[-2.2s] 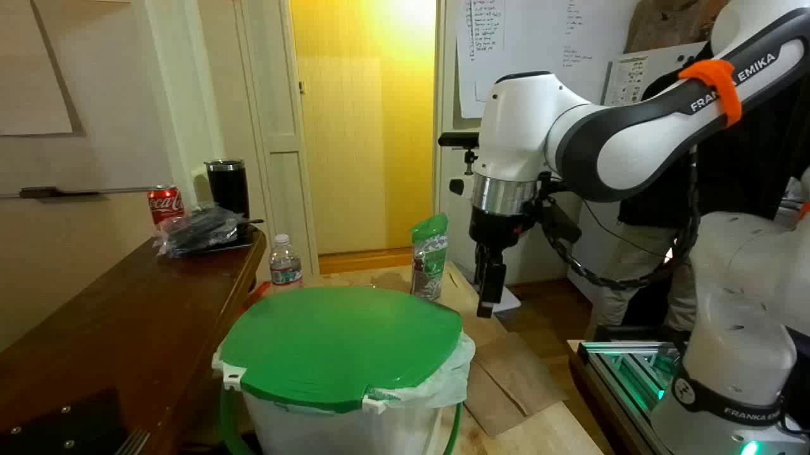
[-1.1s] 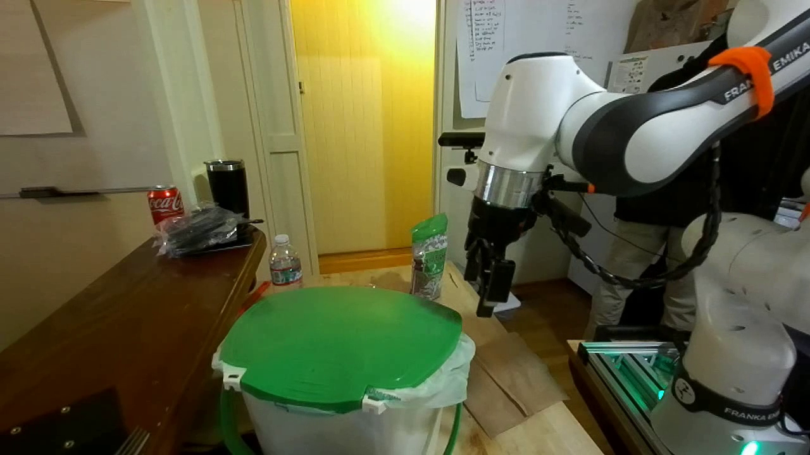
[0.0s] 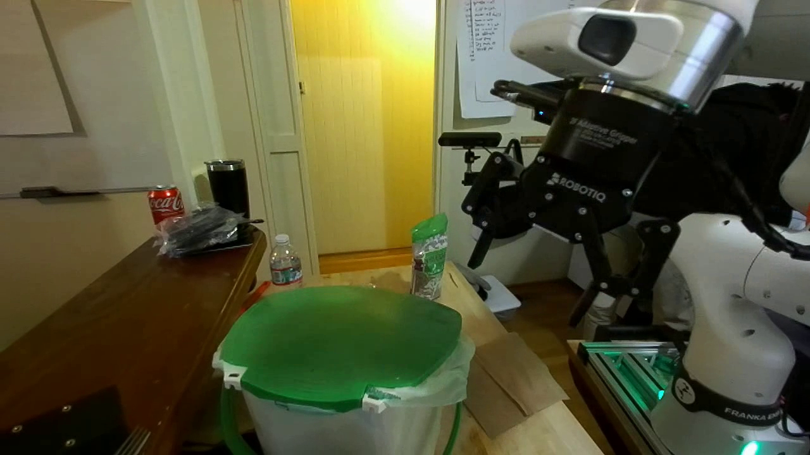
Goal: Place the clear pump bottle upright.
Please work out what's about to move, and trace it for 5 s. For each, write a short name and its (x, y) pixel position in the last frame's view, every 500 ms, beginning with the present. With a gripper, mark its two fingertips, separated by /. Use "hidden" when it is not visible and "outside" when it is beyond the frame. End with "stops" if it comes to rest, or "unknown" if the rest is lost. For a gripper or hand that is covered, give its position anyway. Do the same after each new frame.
gripper: (474, 265)/(561, 316) (463, 276)/(564, 334) (410, 387)/outside outside outside outside outside outside outside outside outside

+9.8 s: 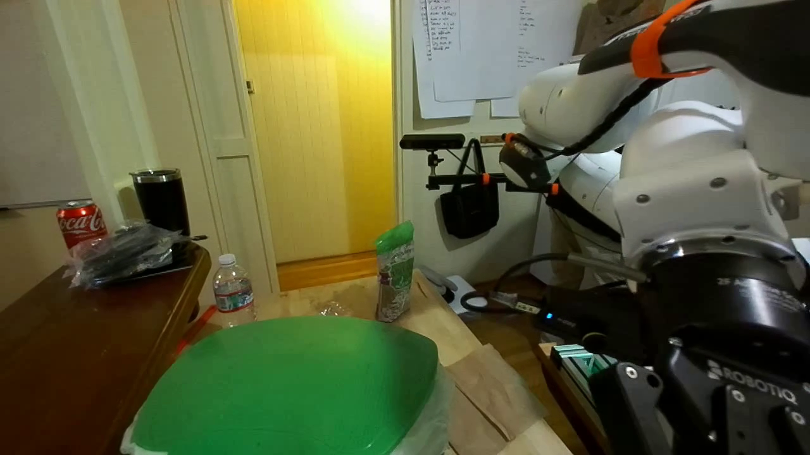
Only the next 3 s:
gripper: outside outside outside outside outside (565, 440)/outside (602, 398)/outside

